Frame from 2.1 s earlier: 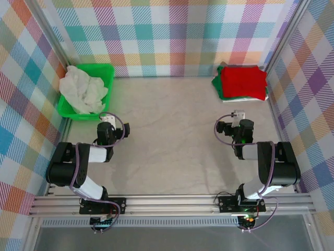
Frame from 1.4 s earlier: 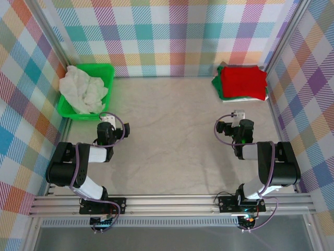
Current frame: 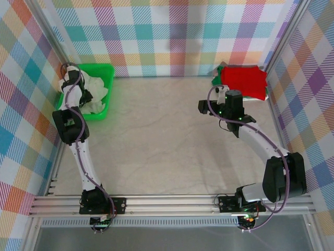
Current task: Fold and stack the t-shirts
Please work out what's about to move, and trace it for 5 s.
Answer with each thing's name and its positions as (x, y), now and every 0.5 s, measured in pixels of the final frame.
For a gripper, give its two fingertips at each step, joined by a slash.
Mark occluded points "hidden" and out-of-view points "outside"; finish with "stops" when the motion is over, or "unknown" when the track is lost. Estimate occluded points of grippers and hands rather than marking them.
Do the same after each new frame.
white t-shirt with red print: (83, 91) (82, 89) (112, 86) (144, 83) (155, 93) (153, 104) (154, 105) (156, 108) (154, 115) (147, 122) (153, 125)
robot's left gripper: (81, 104)/(86, 102) (74, 76)/(74, 76) (95, 23)/(95, 23) (143, 37)/(144, 37) (133, 75)/(147, 73) (127, 118)/(139, 116) (136, 122)/(136, 122) (120, 108)/(120, 107) (95, 88)/(95, 87) (77, 75)/(77, 75) (89, 89)/(89, 89)
robot's right gripper: (201, 102)/(216, 102) (204, 99)/(220, 98) (205, 93)/(221, 93) (210, 90)/(227, 91) (208, 92)/(223, 94) (177, 126)/(187, 127) (173, 132)/(174, 133) (190, 111)/(190, 111) (214, 99)/(214, 99) (225, 97)/(225, 97) (232, 101)/(232, 101)

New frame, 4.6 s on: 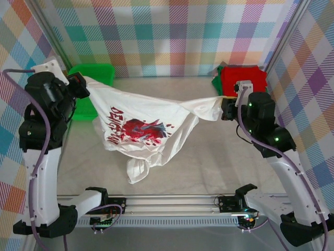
white t-shirt with red print: (146, 124) (155, 125) (164, 126) (167, 128) (168, 131) (169, 133) (169, 133) (174, 131) (181, 128) (184, 127) (184, 127)
robot's left gripper: (79, 75)/(79, 75) (89, 89)/(89, 89) (81, 91)/(81, 91) (113, 74)/(119, 72) (108, 113)/(118, 110) (118, 134)/(127, 131) (128, 134)/(128, 133) (125, 122)/(125, 122) (128, 121)/(134, 119) (136, 147)/(141, 145) (147, 141)/(147, 141)
robot's right gripper: (225, 98)/(225, 98) (233, 102)/(233, 102) (257, 95)/(257, 95) (209, 52)/(219, 54) (204, 99)/(215, 101) (204, 135)/(213, 139) (207, 150)/(209, 151) (218, 138)/(218, 138) (235, 132)/(235, 132) (226, 120)/(233, 124) (222, 119)/(230, 123)

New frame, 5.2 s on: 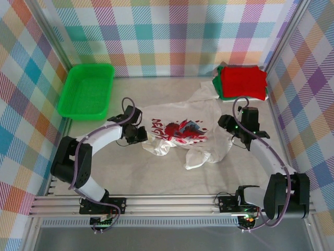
white t-shirt with red print: (184, 127) (184, 127) (184, 127) (176, 133) (166, 142) (164, 143) (164, 143) (164, 143) (164, 142) (165, 139) (169, 133)
robot's left gripper: (143, 140)/(145, 139) (146, 148)/(151, 148) (143, 148)/(143, 148) (123, 153)/(123, 153) (111, 142)/(117, 141) (121, 128)/(129, 126) (124, 126)/(131, 124) (124, 123)/(131, 122) (123, 121)/(130, 119) (121, 119)/(128, 117) (121, 122)/(127, 120)
robot's right gripper: (221, 120)/(229, 124) (219, 119)/(227, 124) (219, 121)/(227, 126) (219, 120)/(227, 125) (216, 115)/(225, 119) (197, 99)/(206, 101) (193, 100)/(196, 102) (194, 97)/(194, 97) (181, 74)/(182, 74) (176, 79)/(181, 81) (189, 99)/(190, 99)

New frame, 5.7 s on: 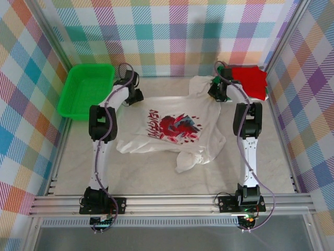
white t-shirt with red print: (174, 125) (172, 120) (172, 119) (172, 119) (172, 118) (170, 119) stops
robot's left gripper: (134, 102)/(139, 100) (131, 91)/(139, 87) (114, 138)/(123, 134) (119, 142)/(125, 139) (121, 124)/(121, 124) (114, 132)/(117, 131) (113, 149)/(120, 146) (143, 146)/(150, 146) (169, 161)/(176, 167) (177, 154)/(178, 154) (183, 156)/(183, 157)
robot's right gripper: (211, 95)/(211, 95) (200, 85)/(205, 87) (184, 131)/(191, 130) (181, 133)/(187, 129) (185, 134)/(192, 131) (188, 135)/(196, 134) (197, 133)/(204, 134) (191, 155)/(197, 156) (191, 146)/(193, 147) (195, 143)/(199, 144) (202, 144)/(210, 146)

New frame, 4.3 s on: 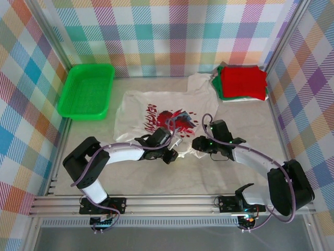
robot's left gripper: (176, 156)/(177, 156) (184, 152)/(184, 152) (177, 153)/(180, 155) (160, 145)/(164, 146) (155, 144)/(160, 145) (159, 142)/(166, 144) (191, 163)/(198, 170) (202, 167)/(202, 167) (195, 170)/(201, 177) (195, 158)/(195, 158) (192, 148)/(192, 148)
robot's right gripper: (193, 144)/(196, 145) (201, 141)/(208, 143) (204, 145)/(212, 147) (201, 153)/(205, 155) (219, 146)/(219, 146) (216, 143)/(221, 146) (212, 149)/(221, 153) (216, 149)/(224, 155) (213, 149)/(222, 155) (210, 152)/(218, 156) (198, 157)/(204, 159)

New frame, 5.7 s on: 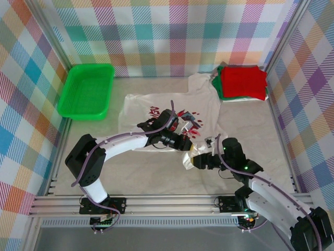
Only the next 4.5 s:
robot's left gripper: (192, 148)/(192, 148) (192, 149)/(193, 149) (192, 149)/(193, 149) (141, 133)/(150, 131) (119, 157)/(127, 153) (124, 147)/(131, 143) (127, 143)/(127, 143) (122, 142)/(122, 142) (120, 130)/(121, 130) (118, 157)/(125, 154)
robot's right gripper: (191, 159)/(197, 158) (193, 152)/(199, 149) (192, 154)/(193, 153) (207, 161)/(207, 161) (215, 167)/(215, 167) (214, 162)/(214, 162) (215, 160)/(215, 160) (222, 154)/(222, 154) (226, 146)/(226, 146) (224, 145)/(224, 145)

